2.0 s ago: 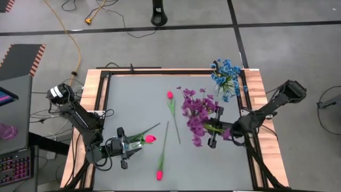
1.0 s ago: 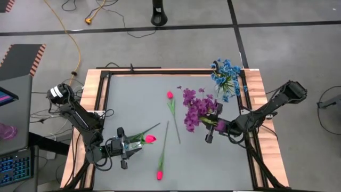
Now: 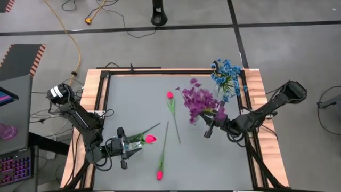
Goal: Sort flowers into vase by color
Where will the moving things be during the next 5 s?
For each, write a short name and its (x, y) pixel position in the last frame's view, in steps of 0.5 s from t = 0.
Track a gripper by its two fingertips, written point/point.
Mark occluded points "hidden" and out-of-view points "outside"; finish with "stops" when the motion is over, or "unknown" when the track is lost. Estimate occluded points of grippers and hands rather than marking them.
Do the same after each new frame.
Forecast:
robot's left gripper: (141, 141)/(142, 148) (141, 141)/(142, 148) (141, 141)/(142, 148) (141, 141)/(142, 148) (141, 141)/(142, 148) (141, 141)/(142, 148) (139, 144)/(139, 151) (133, 140)/(133, 146) (133, 122)/(134, 126) (138, 120)/(139, 123) (142, 123)/(144, 127)
robot's right gripper: (197, 112)/(198, 110) (196, 114)/(199, 109) (203, 116)/(207, 110) (209, 115)/(214, 110) (211, 118)/(216, 112) (215, 120)/(219, 114) (220, 126)/(224, 118) (219, 129)/(223, 121) stops

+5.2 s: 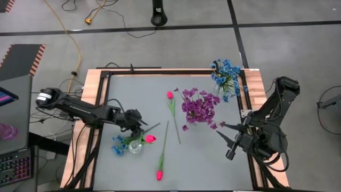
blue flower bunch: (131, 141) (131, 141) (131, 141) (130, 140) (129, 137) (129, 135) (133, 127) (139, 116) (144, 107) (150, 101) (157, 100)
robot's left gripper: (142, 125)/(144, 131) (143, 130)/(145, 135) (143, 130)/(145, 135) (143, 129)/(144, 134) (143, 130)/(144, 130) (144, 129)/(144, 129) (147, 119)/(147, 119) (155, 108)/(155, 108) (160, 96)/(160, 96) (163, 89)/(163, 89) (169, 85)/(169, 85)
robot's right gripper: (218, 130)/(222, 123) (218, 130)/(222, 123) (218, 130)/(222, 123) (218, 130)/(222, 123) (218, 130)/(222, 123) (218, 130)/(222, 123) (214, 124)/(218, 117) (209, 124)/(213, 117) (203, 121)/(207, 113) (197, 119)/(200, 112) (192, 113)/(194, 108)

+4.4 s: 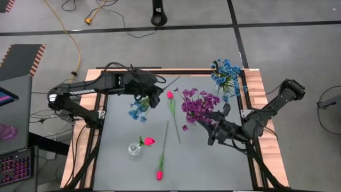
blue flower bunch: (149, 101) (156, 100) (162, 98) stops
robot's left gripper: (163, 90)/(163, 90) (168, 86)/(168, 87) (173, 78)/(173, 78) (173, 77)/(173, 77) (173, 77)/(173, 77) (174, 79)/(174, 79) stops
robot's right gripper: (198, 119)/(201, 113) (193, 113)/(195, 108) (188, 109)/(190, 105) (187, 102)/(189, 99) (173, 98)/(175, 94) (169, 92)/(168, 91) (174, 92)/(174, 91) (174, 93)/(174, 92) (171, 90)/(171, 90) (169, 86)/(169, 85) (169, 86)/(169, 85)

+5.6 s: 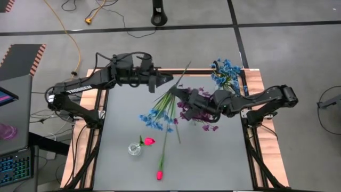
blue flower bunch: (165, 103) (191, 86) (229, 64) (241, 65) (247, 68) (246, 68) (243, 67) (241, 67) (240, 67) (239, 66) (242, 70)
robot's left gripper: (172, 75)/(173, 77) (162, 69)/(163, 72) (159, 73)/(160, 76) (161, 75)/(161, 77) (167, 80)/(167, 80) (162, 86)/(162, 86) stops
robot's right gripper: (171, 89)/(171, 89) (200, 73)/(201, 72) (227, 63)/(228, 61) (232, 71)/(233, 70) (235, 71)/(236, 70) (234, 70)/(235, 70) (231, 70)/(233, 70) (230, 71)/(231, 71) (228, 72)/(230, 72) stops

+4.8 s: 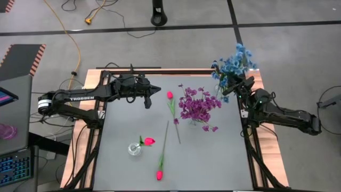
blue flower bunch: (240, 67) (246, 75) (246, 74) (243, 72) (240, 71) (237, 69) (236, 67) (236, 66) (238, 63) (246, 59) (248, 65)
robot's right gripper: (227, 73)/(230, 71) (228, 70)/(233, 68) (232, 67)/(236, 65) (230, 66)/(230, 66) (228, 65)/(228, 65) (223, 66)/(223, 66) (224, 64)/(224, 64) (224, 64)/(224, 64) (219, 66)/(219, 66) (226, 59)/(226, 59) (226, 63)/(226, 63)

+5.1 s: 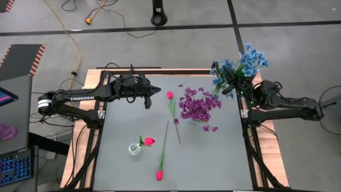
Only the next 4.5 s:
blue flower bunch: (249, 67) (240, 75) (231, 83) (228, 83) (230, 79) (231, 74) (230, 72) (228, 71) (226, 73) (224, 74)
robot's right gripper: (224, 66)/(224, 66) (218, 82)/(218, 82) (212, 90)/(212, 90) (213, 86)/(213, 86) (216, 79)/(216, 79) (218, 74)/(218, 74) (217, 70)/(217, 70) (214, 70)/(214, 70) stops

